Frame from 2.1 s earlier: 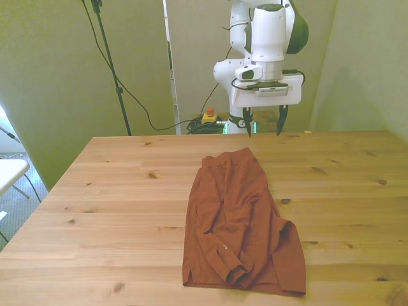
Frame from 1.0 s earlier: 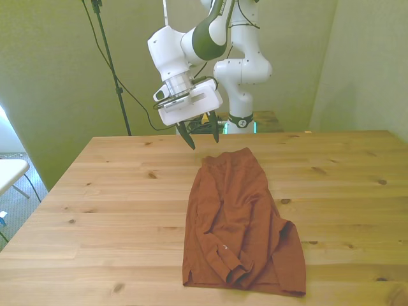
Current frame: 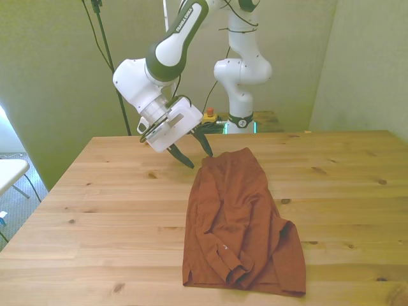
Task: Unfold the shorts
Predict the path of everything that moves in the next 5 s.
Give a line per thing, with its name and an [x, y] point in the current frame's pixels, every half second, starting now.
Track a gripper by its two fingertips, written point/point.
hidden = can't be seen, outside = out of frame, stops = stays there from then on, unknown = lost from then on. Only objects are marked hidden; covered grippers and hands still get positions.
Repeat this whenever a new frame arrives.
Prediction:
gripper: [193, 165]/[211, 155] [203, 166]/[220, 154] [206, 164]/[224, 151] [209, 167]/[227, 153] [213, 166]/[224, 158] [214, 163]/[216, 161] [206, 157]/[206, 157] [208, 150]/[208, 150] [243, 145]/[243, 145] [272, 150]/[272, 150] [281, 150]/[285, 147]

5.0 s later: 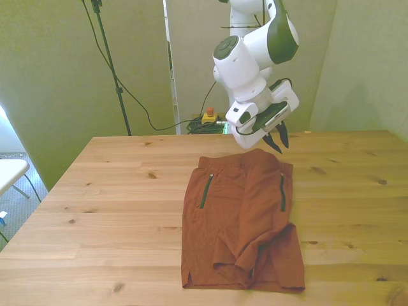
rust-brown shorts: [241, 223] [242, 224] [242, 224] [242, 224] [242, 224] [242, 224] [242, 224] [244, 222] [262, 224] [265, 226] [268, 228]
gripper: [281, 150]/[285, 147] [256, 166]/[273, 158] [208, 212]/[243, 211] [231, 249]/[266, 264] [242, 253]/[279, 267] [244, 248]/[266, 255] [247, 248]/[251, 249] [287, 230]/[287, 230] [356, 217]/[356, 217] [360, 202]/[370, 199] [266, 194]/[290, 192]

